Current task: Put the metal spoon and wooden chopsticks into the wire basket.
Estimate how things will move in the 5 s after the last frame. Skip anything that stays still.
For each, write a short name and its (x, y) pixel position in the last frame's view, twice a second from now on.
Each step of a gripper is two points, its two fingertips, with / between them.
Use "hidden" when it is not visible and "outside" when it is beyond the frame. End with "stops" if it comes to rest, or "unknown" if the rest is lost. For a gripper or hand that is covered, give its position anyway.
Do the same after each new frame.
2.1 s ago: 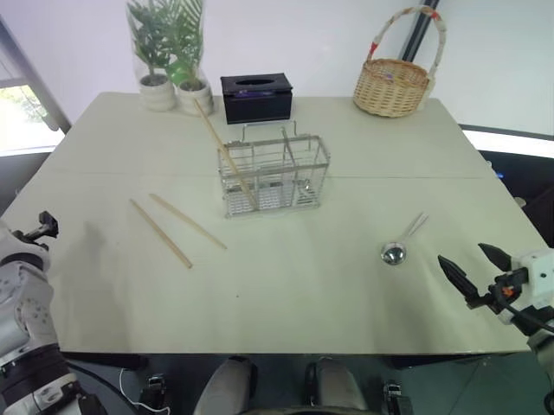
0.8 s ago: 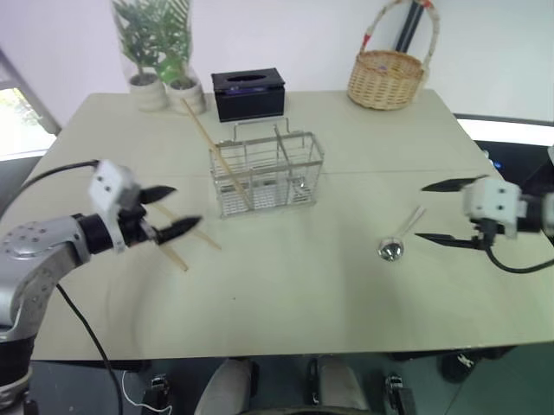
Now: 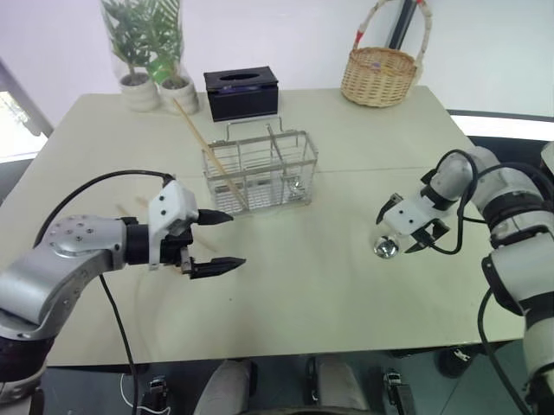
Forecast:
metal spoon: (401, 236) (396, 231) (388, 231) (347, 111) (318, 105) (296, 145) (286, 160) (289, 161) (298, 162) stops
wooden chopstick: (149, 239) (149, 239) (149, 239) (149, 239) (149, 239) (149, 239) (149, 239) (152, 238) (161, 233) (161, 233) (130, 200)
wooden chopstick: (177, 225) (177, 225) (177, 225) (177, 225) (177, 225) (177, 225) (177, 225) (180, 224) (188, 220) stops
left gripper: (235, 218)/(247, 260) (235, 207)/(250, 248) (234, 190)/(251, 230) (216, 159)/(239, 195) (211, 147)/(235, 184) (200, 136)/(228, 172) (122, 124)/(159, 143) (64, 145)/(107, 145) (106, 216)/(141, 203) (121, 218)/(145, 206) (99, 176)/(104, 173)
right gripper: (404, 252)/(377, 224) (395, 242)/(390, 237) (384, 239)/(383, 233) (332, 109)/(336, 105) (305, 91)/(310, 86) (298, 107)/(320, 93) (326, 152)/(350, 121) (348, 206)/(362, 167) (334, 233)/(348, 197) (333, 227)/(351, 195) (335, 222)/(354, 189)

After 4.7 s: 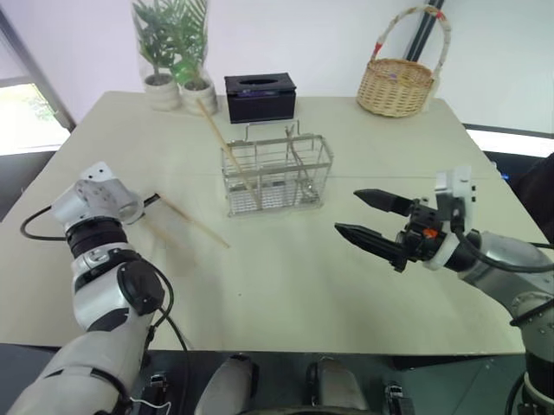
wooden chopstick: (159, 232) (111, 179) (142, 94) (207, 74) (232, 122) (247, 150) (255, 154) stops
wooden chopstick: (188, 220) (188, 220) (188, 220) (188, 220) (188, 220) (188, 220) (188, 220) (188, 220) (183, 225) (171, 226) (120, 185)
left gripper: (131, 213)/(136, 209) (78, 151)/(83, 148) (115, 50)/(120, 49) (194, 21)/(200, 21) (210, 53)/(237, 51) (108, 55)/(157, 52) (94, 138)/(139, 128) (137, 206)/(170, 191) (151, 208)/(167, 199) (147, 204)/(152, 201) (90, 158)/(96, 155)
right gripper: (334, 225)/(353, 193) (335, 220)/(354, 187) (335, 220)/(355, 189) (338, 219)/(361, 190) (344, 209)/(369, 181) (338, 204)/(362, 176) (331, 218)/(351, 188) (334, 236)/(351, 201) stops

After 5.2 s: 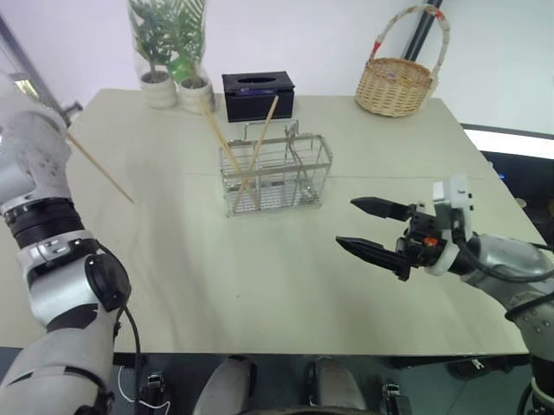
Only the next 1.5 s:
wooden chopstick: (90, 158) (177, 54) (223, 97) (253, 143)
left gripper: (57, 128)/(62, 125) (153, 0)/(160, 0) (205, 33)/(221, 33) (230, 75)/(258, 74)
right gripper: (335, 238)/(350, 201) (338, 234)/(355, 200) (343, 233)/(362, 199) (348, 227)/(370, 195)

